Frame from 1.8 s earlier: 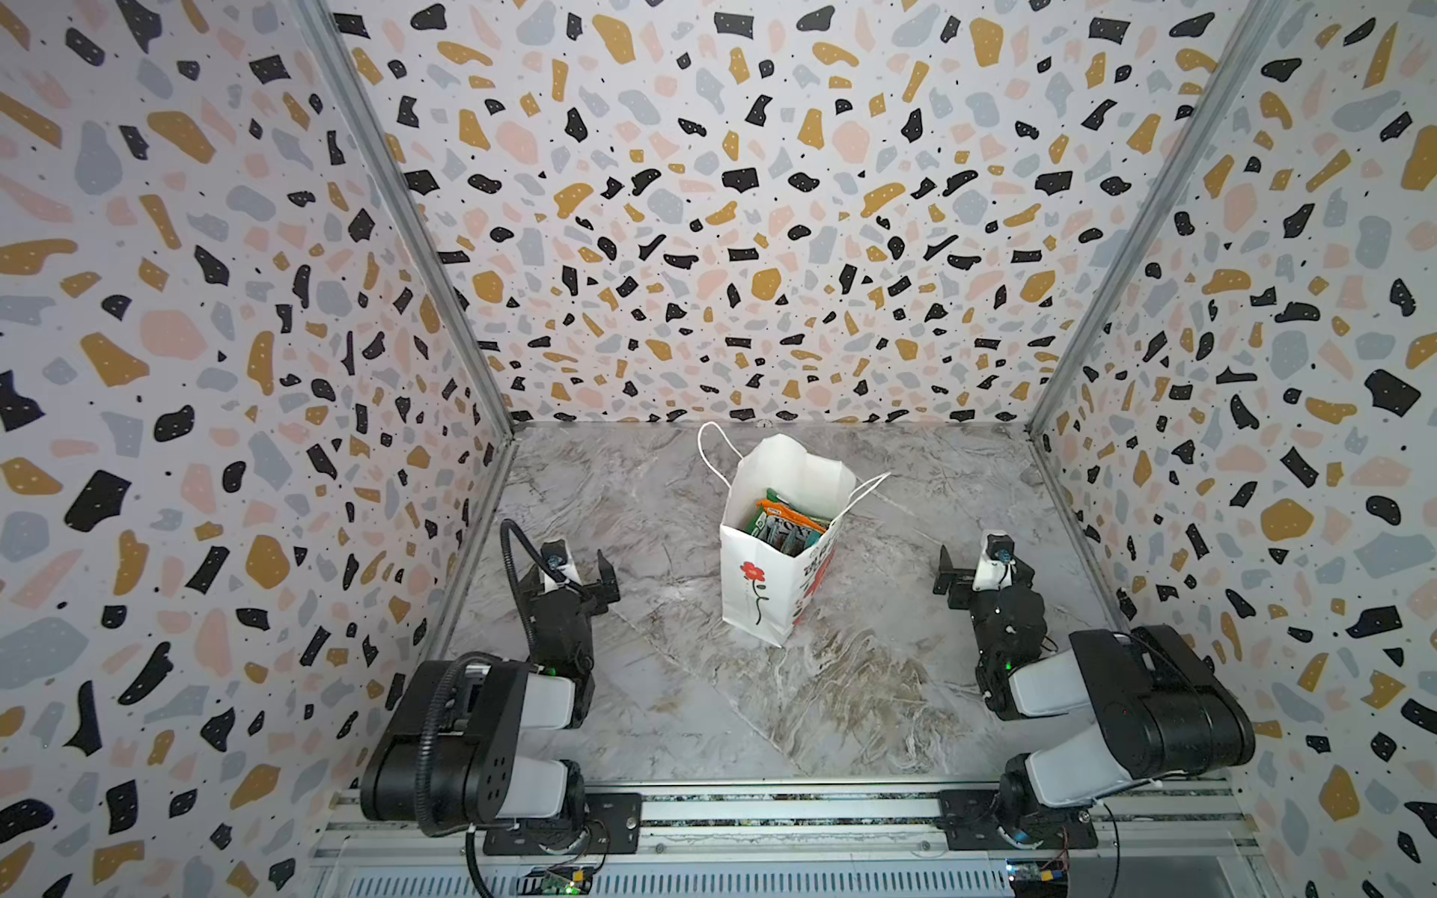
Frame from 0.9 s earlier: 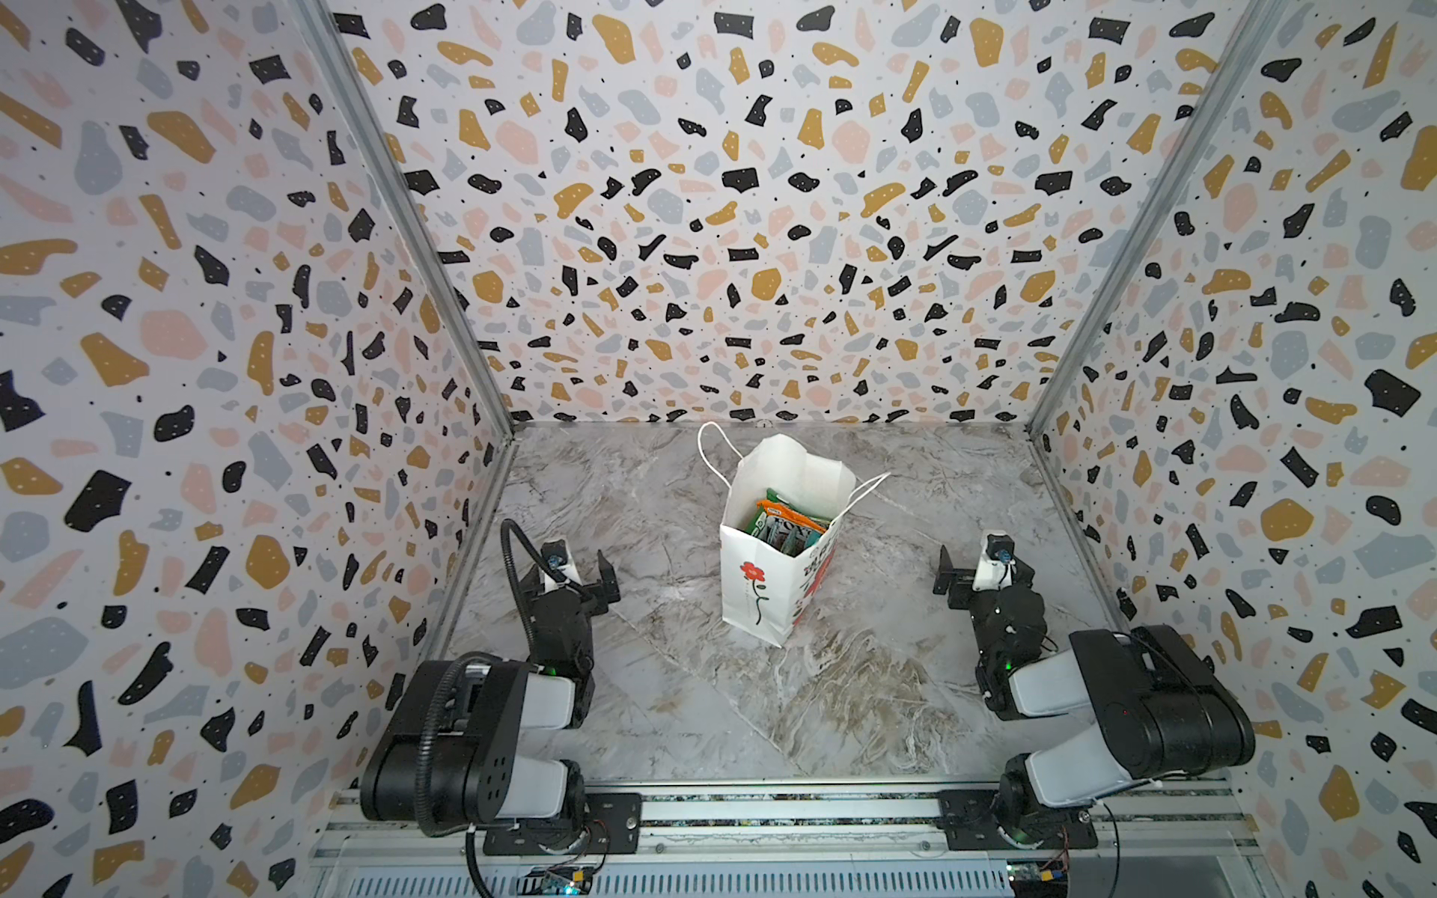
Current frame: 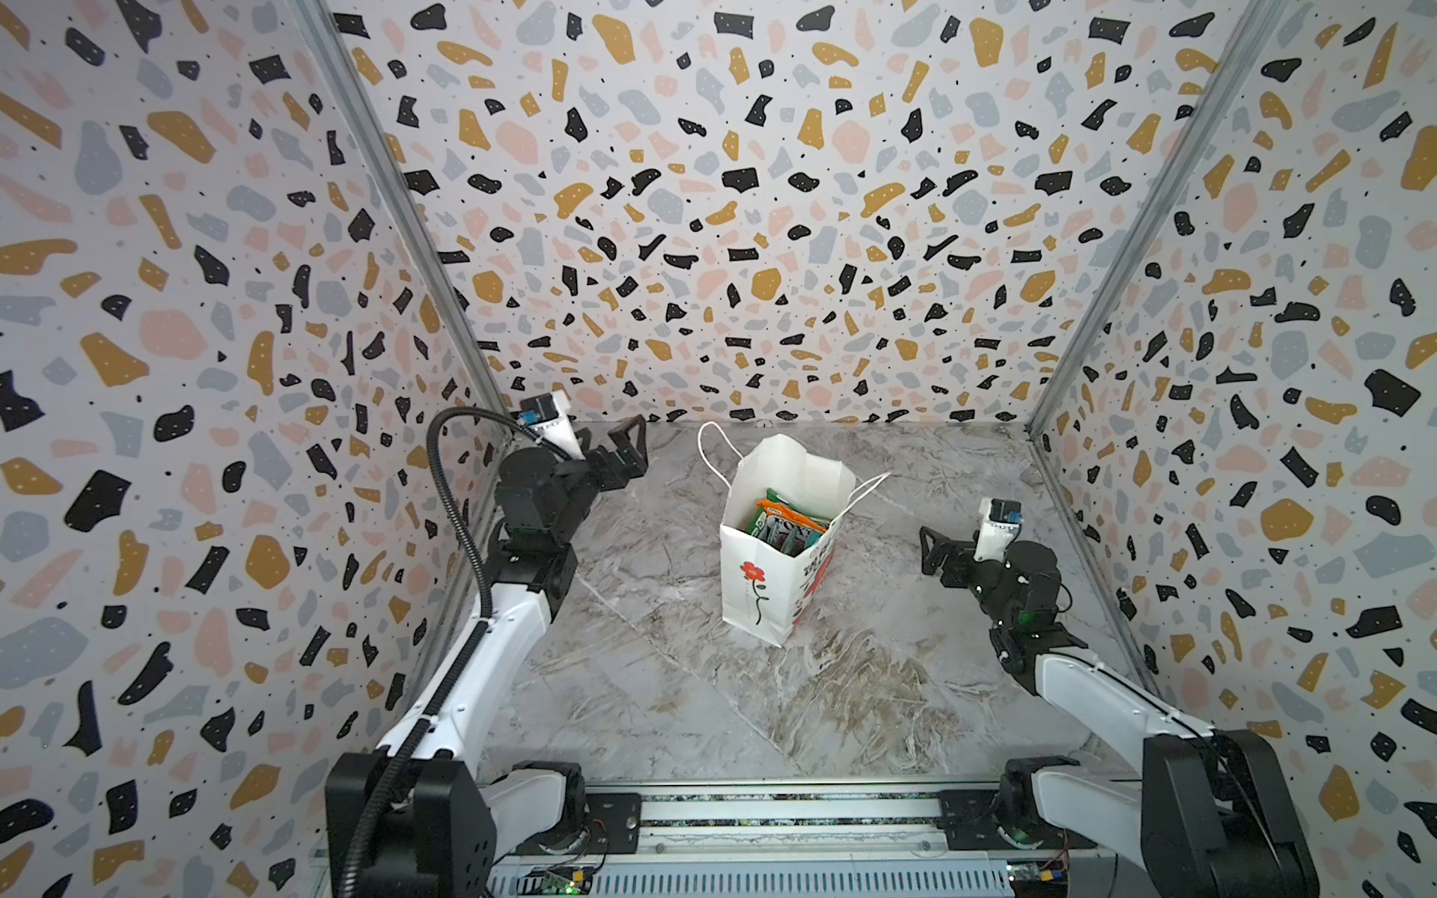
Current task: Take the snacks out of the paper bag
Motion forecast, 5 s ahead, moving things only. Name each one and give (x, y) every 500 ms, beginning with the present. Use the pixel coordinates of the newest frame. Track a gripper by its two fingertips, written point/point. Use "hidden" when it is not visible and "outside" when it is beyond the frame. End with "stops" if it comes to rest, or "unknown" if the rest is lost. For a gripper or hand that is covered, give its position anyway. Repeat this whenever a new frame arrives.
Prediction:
white paper bag with red flower: (779, 546) (779, 546) (779, 546) (781, 546) (768, 536) (743, 518) (718, 503) (718, 505) (738, 534) (750, 555) (750, 561)
orange Fox's candy packet: (788, 534) (788, 534) (788, 534) (788, 534) (777, 526) (750, 509) (723, 494) (725, 494) (748, 520) (761, 537) (766, 543)
yellow-green Fox's candy packet: (793, 523) (793, 523) (793, 523) (793, 523) (781, 515) (756, 500) (729, 488) (727, 489) (744, 521) (752, 543) (754, 550)
green Fox's candy packet: (775, 541) (775, 541) (775, 541) (775, 541) (762, 533) (734, 519) (707, 507) (707, 507) (730, 533) (743, 552) (746, 559)
teal snack packet: (781, 541) (781, 541) (781, 541) (781, 541) (770, 533) (742, 519) (714, 507) (716, 507) (739, 538) (752, 557) (754, 563)
robot's left gripper: (593, 432)/(645, 422) (694, 419)/(731, 417) (715, 426)/(731, 424) (730, 428)/(731, 428) (728, 424)/(729, 425) (726, 405)/(727, 405) (726, 398)/(727, 399) (738, 421)/(739, 421) (775, 452)/(776, 452) (784, 482)/(785, 483) (779, 497)/(780, 498)
robot's right gripper: (923, 529)/(972, 532) (895, 552)/(937, 549) (892, 555)/(933, 551) (853, 581)/(890, 573) (800, 590)/(830, 579) (743, 579)/(770, 569) (708, 562)/(735, 554) (779, 589)/(810, 584) (854, 557)/(895, 559) (878, 546)/(925, 547) (815, 566)/(853, 537)

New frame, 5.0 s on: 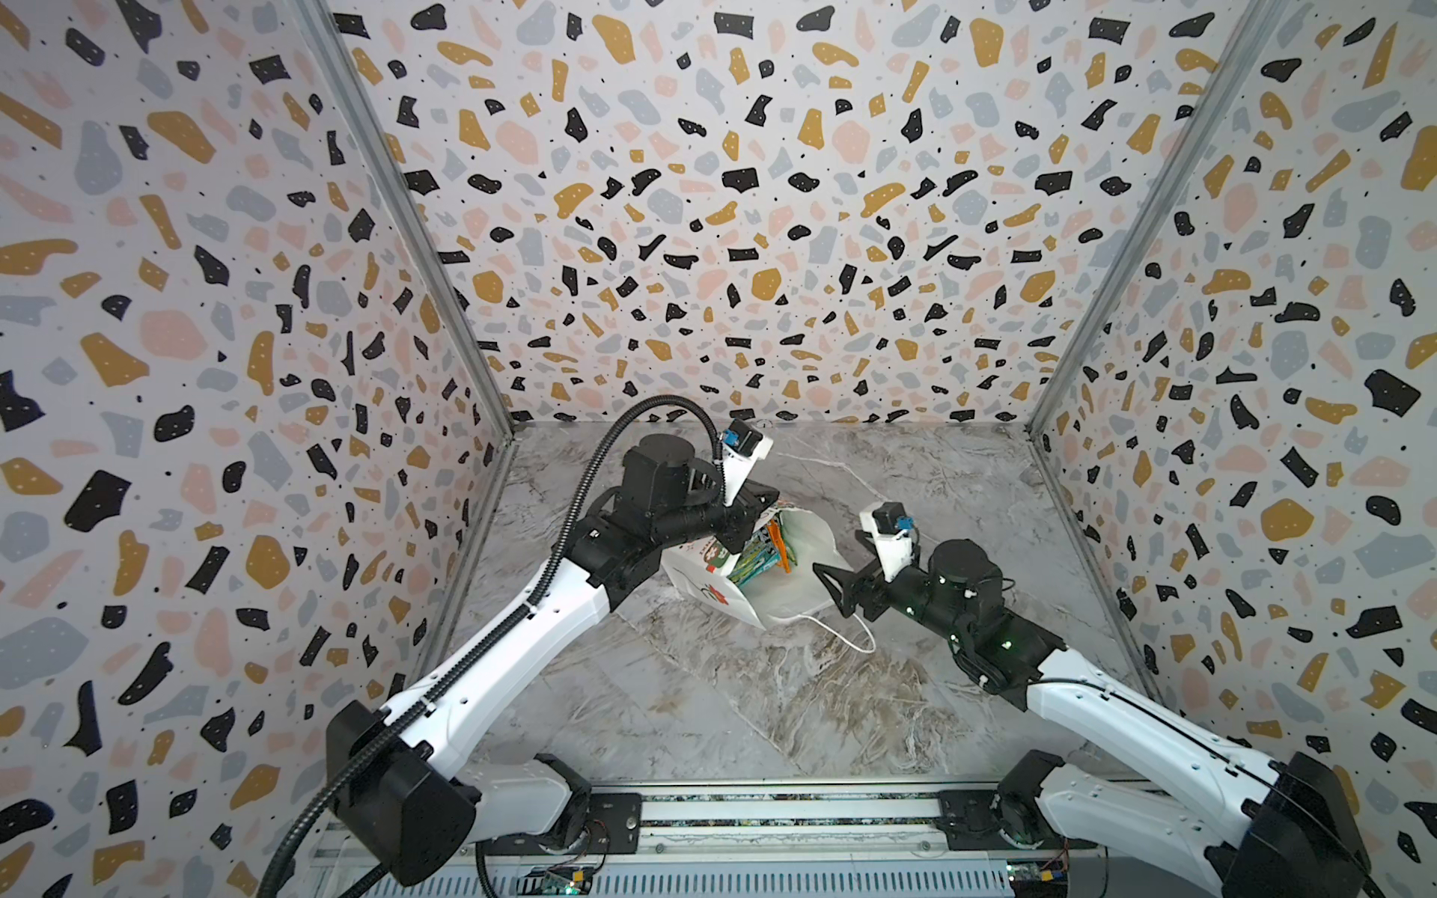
robot's right gripper: (815, 566)/(853, 537) (762, 622)/(795, 583) (733, 628)/(766, 588) (748, 602)/(777, 577) (764, 573)/(782, 563) (773, 558)/(787, 552) (771, 556)/(781, 551) (776, 559)/(776, 559) stops

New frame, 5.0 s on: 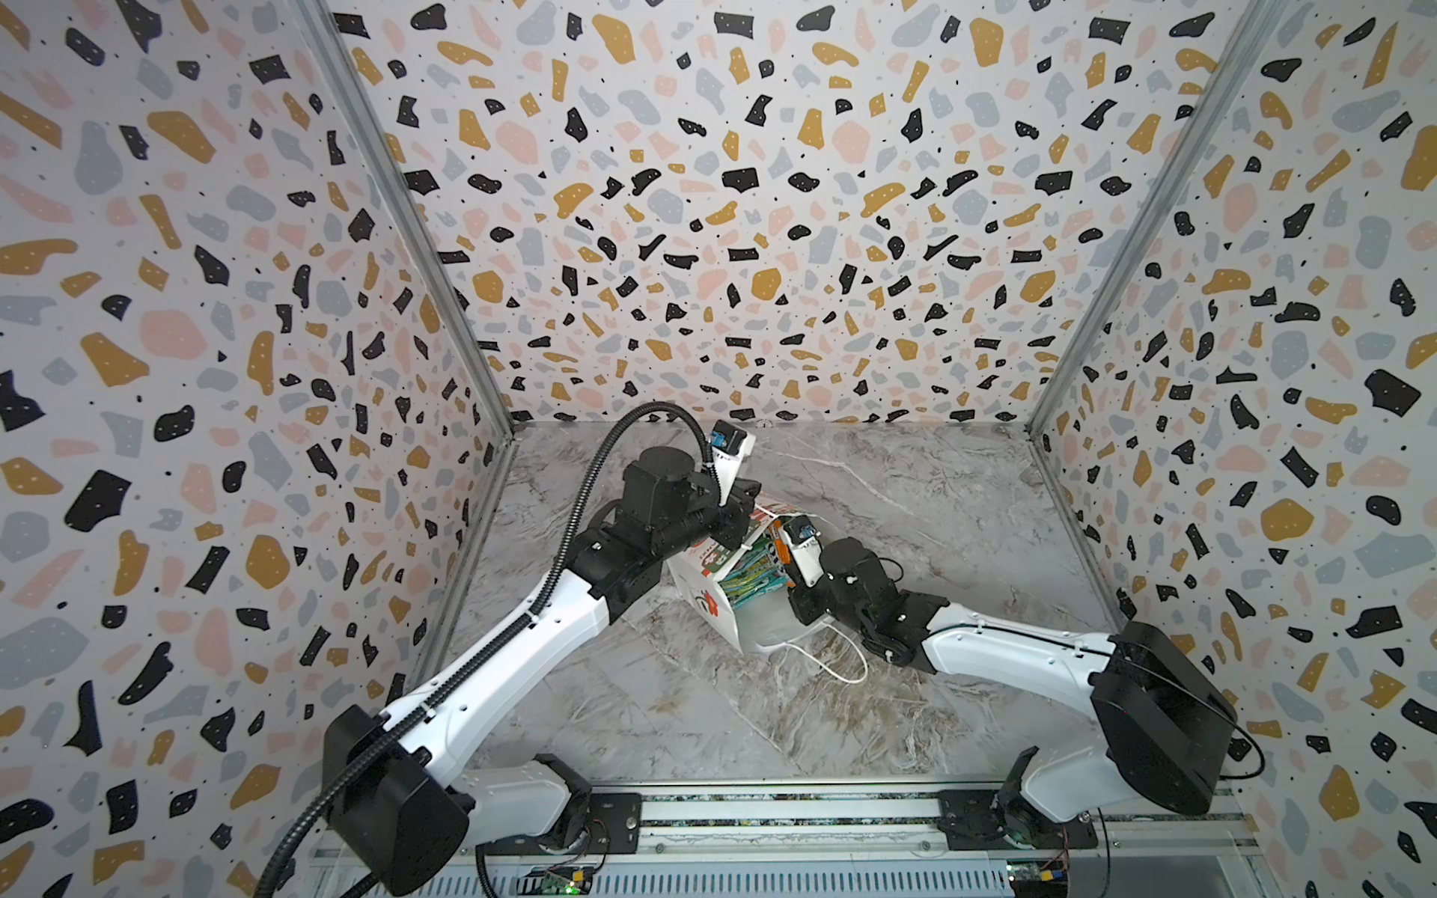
white paper bag with red flower: (746, 579) (747, 575) (749, 566) (748, 550) (747, 536) (752, 538) (755, 550) (757, 555) (759, 557) (759, 555) (765, 580)
orange Fox's candy packet: (768, 550) (788, 546) (813, 535) (857, 519) (904, 515) (901, 517) (873, 512) stops
robot's left gripper: (758, 487)/(759, 488) (756, 487)/(757, 488) (756, 487)/(757, 488) (757, 490)/(758, 491) (771, 499)/(772, 500) (782, 504)/(783, 505) (785, 504)/(786, 505) (789, 507)/(790, 508) (792, 510)/(793, 511) (793, 513)/(794, 514) (800, 520)/(801, 521)
robot's right gripper: (784, 565)/(784, 565) (800, 557)/(800, 557) (828, 539)/(828, 539) (868, 510)/(868, 510) (940, 488)/(940, 488) (924, 495)/(924, 495) (870, 465)/(870, 465) (895, 493)/(895, 493) (907, 519)/(907, 519) (909, 516)/(923, 516) (909, 506)/(929, 502)

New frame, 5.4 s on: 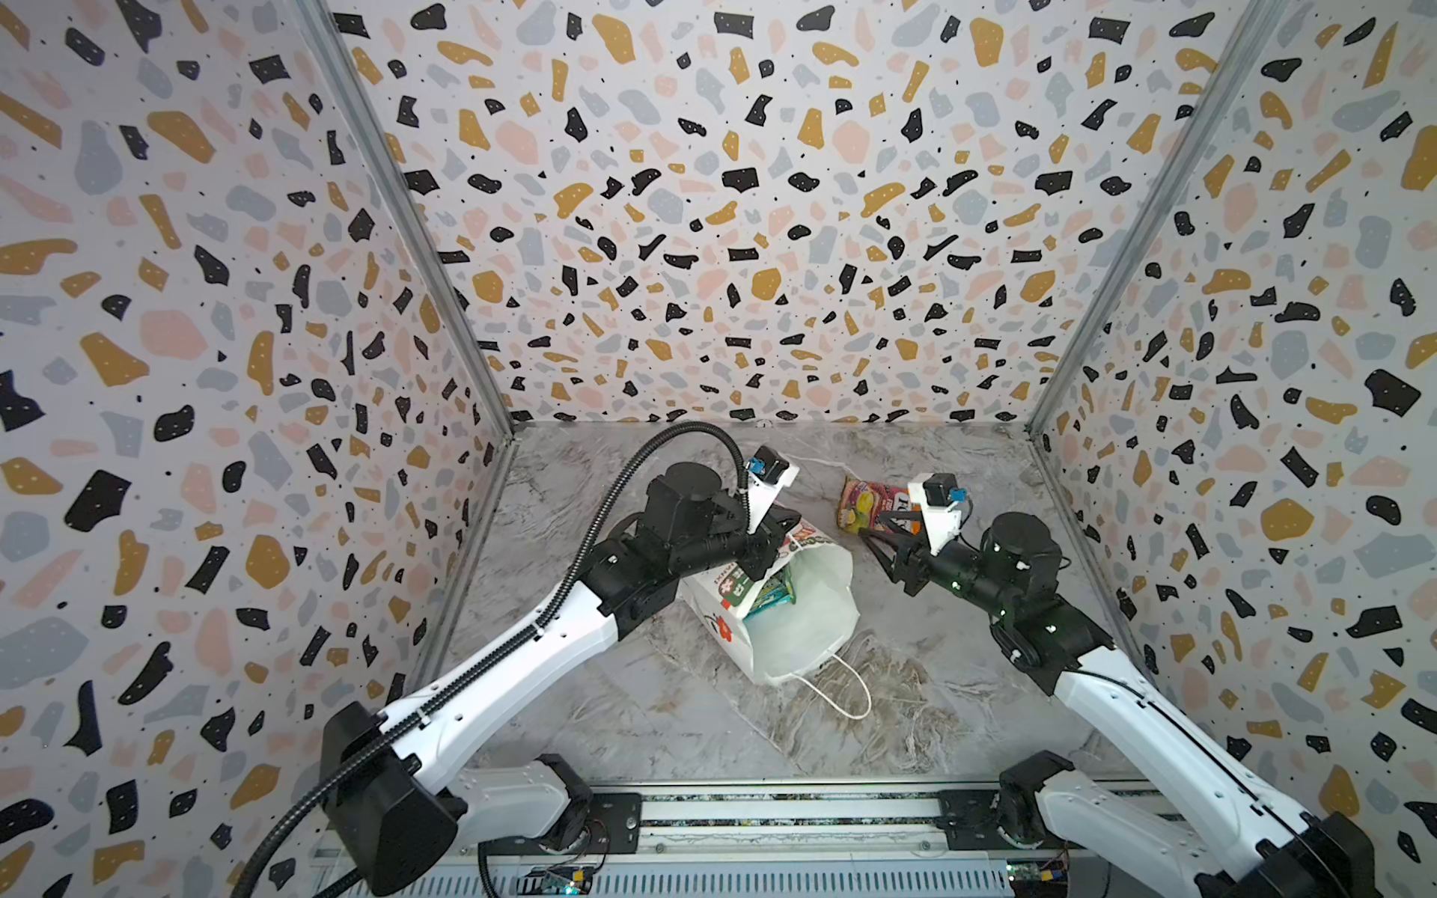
yellow-green Fox's candy packet: (766, 584) (766, 584) (766, 584) (766, 584) (766, 584) (766, 583) (767, 580) (772, 578) (787, 576) (806, 574) (833, 565)
robot's right gripper: (860, 535)/(878, 520) (805, 606)/(817, 583) (786, 630)/(800, 610) (785, 619)/(803, 603) (782, 590)/(799, 581) (779, 577)/(794, 571) (784, 567)/(785, 567) (789, 579)/(789, 579) (803, 589)/(803, 589) (816, 597)/(816, 597) (836, 588)/(836, 588)

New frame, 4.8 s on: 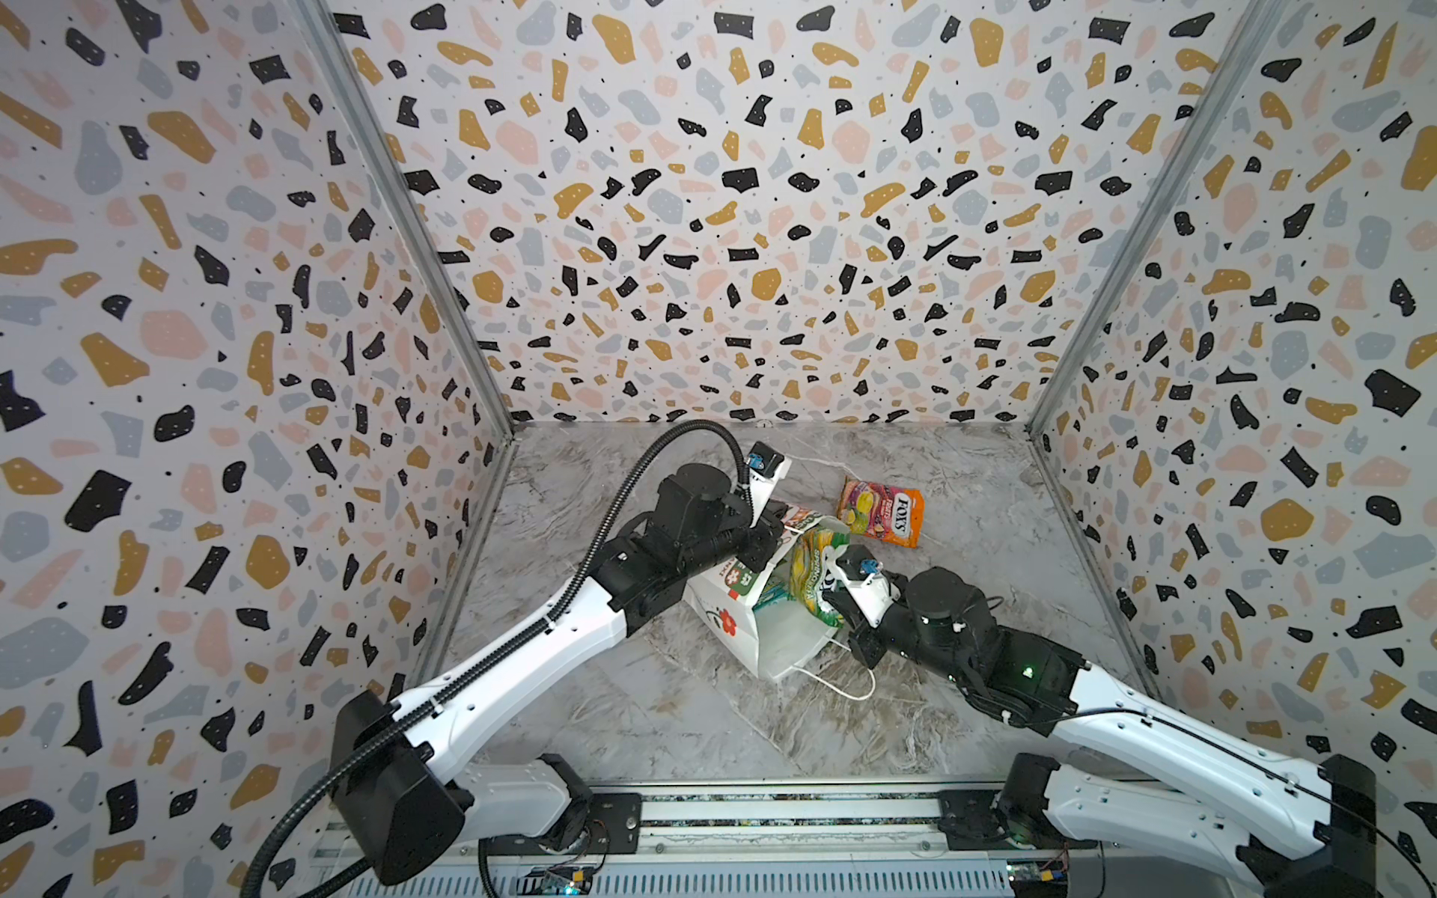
yellow-green Fox's candy packet: (817, 572) (851, 557) (894, 528) (958, 513) (953, 528) (955, 530) (960, 530) stops
robot's right gripper: (824, 592)/(825, 592) (852, 579)/(853, 579) (889, 556)/(889, 556) (960, 511)/(960, 511) (946, 517)/(947, 517) (951, 520)/(952, 520) (972, 526)/(972, 526) (971, 535)/(980, 536) (975, 532)/(1002, 538) (948, 533)/(972, 536) (845, 580)/(862, 566)

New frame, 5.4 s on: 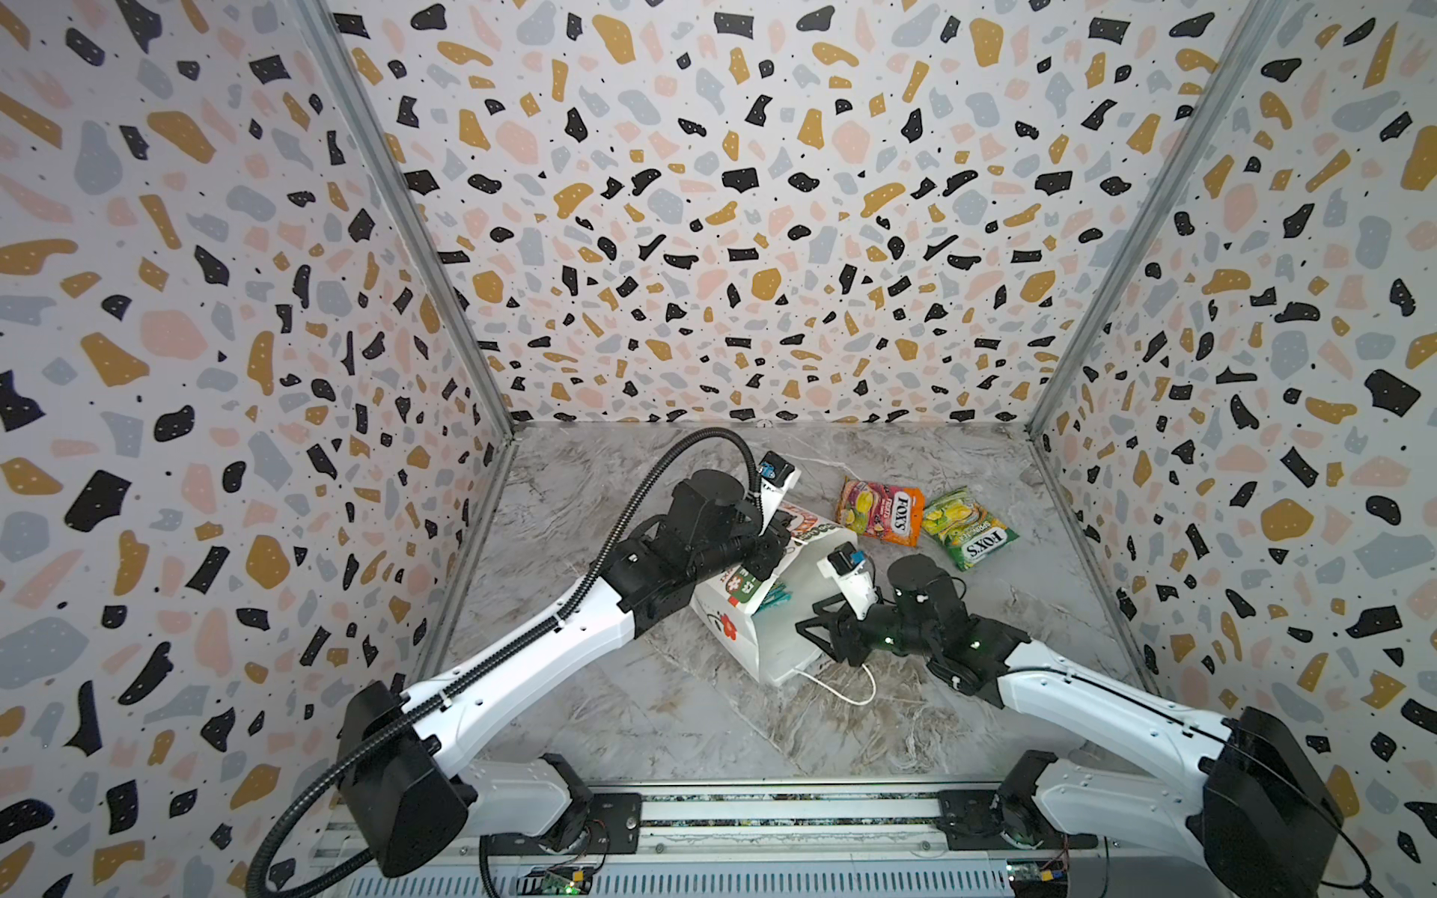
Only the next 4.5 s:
green Fox's candy packet: (757, 588) (757, 588) (757, 588) (757, 588) (757, 588) (758, 585) (761, 584) (776, 589) (794, 595) (813, 602)
robot's right gripper: (796, 624)/(811, 608) (768, 607)/(783, 600) (758, 577)/(770, 578) (749, 573)/(761, 578) (740, 565)/(751, 571) (741, 557)/(747, 561) (742, 564)/(742, 564) (755, 574)/(755, 574) (782, 589)/(782, 589) (816, 592)/(816, 592)

